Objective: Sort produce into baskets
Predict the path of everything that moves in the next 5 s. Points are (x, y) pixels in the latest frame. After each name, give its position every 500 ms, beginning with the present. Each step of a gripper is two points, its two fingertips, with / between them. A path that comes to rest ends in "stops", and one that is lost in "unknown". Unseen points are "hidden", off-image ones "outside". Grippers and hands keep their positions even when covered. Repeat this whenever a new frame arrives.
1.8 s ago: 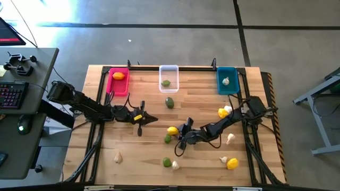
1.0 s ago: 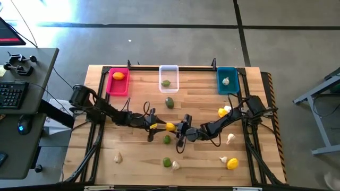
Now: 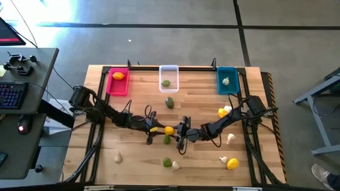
yellow lemon: (169, 131) (169, 127) (164, 119) (144, 97) (126, 86) (121, 81) (120, 83) (120, 85) (119, 87) stops
robot's left gripper: (166, 129)/(166, 133) (166, 123)/(166, 127) (163, 121)/(163, 125) (141, 98)/(144, 101) (120, 87)/(123, 88) (118, 85)/(122, 86) (120, 82)/(123, 83) (120, 81)/(123, 82) (122, 82)/(125, 83) (121, 81)/(125, 83) (124, 79)/(127, 81)
robot's right gripper: (169, 133)/(170, 127) (170, 132)/(173, 124) (173, 136)/(175, 129) (177, 135)/(178, 134) (178, 135)/(178, 135) (178, 135)/(178, 135) (177, 133)/(177, 133) (177, 133)/(177, 133) (177, 133)/(177, 133) (177, 132)/(177, 132) (176, 129)/(176, 129)

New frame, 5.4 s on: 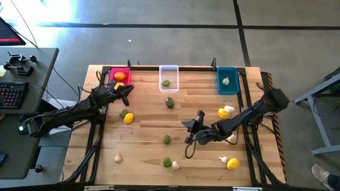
robot's left gripper: (133, 86)/(134, 87) (138, 101)/(139, 101) (139, 106)/(139, 107) stops
robot's right gripper: (182, 122)/(182, 122) (195, 128)/(195, 128) (221, 133)/(224, 130) (227, 134)/(234, 129) (228, 138)/(234, 133) (228, 140)/(234, 134) (230, 140)/(236, 134) (230, 141)/(236, 135) (227, 142)/(230, 138) (213, 107)/(216, 105) (221, 78)/(225, 77)

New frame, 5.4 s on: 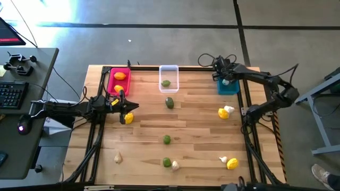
robot's left gripper: (139, 106)/(139, 106) (139, 106)/(139, 106) (139, 103)/(139, 104) (139, 104)/(139, 105) (140, 105)/(140, 105) (142, 111)/(142, 112) (150, 130)/(149, 133) (161, 147)/(157, 153) (166, 157)/(160, 163) stops
robot's right gripper: (225, 73)/(229, 73) (226, 77)/(230, 76) (225, 78)/(232, 77) (223, 67)/(223, 67) (205, 79)/(205, 79) (201, 93)/(201, 93) (202, 97)/(202, 97) (202, 97)/(202, 97) (203, 98)/(203, 98) (203, 99)/(203, 99) (200, 102)/(200, 102)

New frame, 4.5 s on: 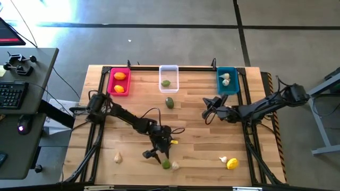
green lime: (166, 164) (166, 165) (166, 166) hidden hidden hidden hidden hidden (167, 71) stops
robot's left gripper: (168, 159)/(161, 163) (168, 159)/(162, 163) (167, 160)/(160, 164) (169, 163)/(161, 166) (168, 164)/(161, 167) (166, 163)/(162, 164) (165, 138)/(163, 140) (162, 80)/(162, 83) (167, 71)/(167, 73) stops
robot's right gripper: (203, 99)/(203, 99) (200, 102)/(200, 102) (193, 110)/(193, 110) (192, 112)/(192, 112) (193, 112)/(193, 112) (193, 112)/(193, 112) (194, 110)/(194, 110) (194, 110)/(194, 110) (194, 106)/(194, 106) (194, 103)/(194, 103) (194, 103)/(194, 103)

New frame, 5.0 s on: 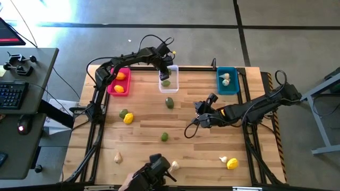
yellow lemon: (223, 113) (223, 113) (223, 113) (223, 113) hidden hidden hidden hidden (205, 109) (187, 111) (172, 114)
robot's left gripper: (166, 70)/(167, 75) (166, 68)/(167, 72) (171, 65)/(171, 66) (158, 83)/(158, 83) (150, 99)/(150, 99) (149, 109)/(149, 109) (149, 111)/(149, 111) (149, 111)/(149, 111) (149, 111)/(149, 111) (149, 109)/(148, 111) (158, 111)/(158, 120)
robot's right gripper: (194, 103)/(194, 103) (194, 103)/(194, 103) (195, 103)/(195, 103) (197, 109)/(197, 109) (199, 114)/(199, 114) (221, 118)/(226, 114) (224, 117)/(230, 113) (223, 116)/(229, 112) (214, 113)/(215, 113) (185, 113)/(186, 112) (171, 114)/(171, 113)

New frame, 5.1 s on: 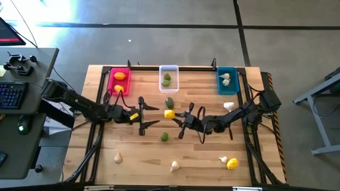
yellow lemon: (169, 114) (167, 116) (160, 106) (152, 93) (124, 77) (124, 77) (124, 78) stops
robot's left gripper: (160, 110)/(160, 120) (167, 111)/(167, 123) (169, 114)/(169, 120) (153, 91)/(156, 95) (124, 77)/(128, 78) (121, 77)/(125, 78) (122, 77)/(128, 78) (127, 75)/(131, 77) (140, 85)/(141, 85) (142, 101)/(142, 101) (142, 106)/(142, 106)
robot's right gripper: (169, 115)/(170, 114) (167, 117)/(167, 116) (166, 119)/(167, 115) (169, 117)/(172, 110) (169, 118)/(173, 111) (169, 118)/(173, 111) (170, 118)/(174, 111) (179, 113)/(184, 107) (209, 108)/(215, 105) (203, 113)/(208, 110) (172, 134)/(175, 128)

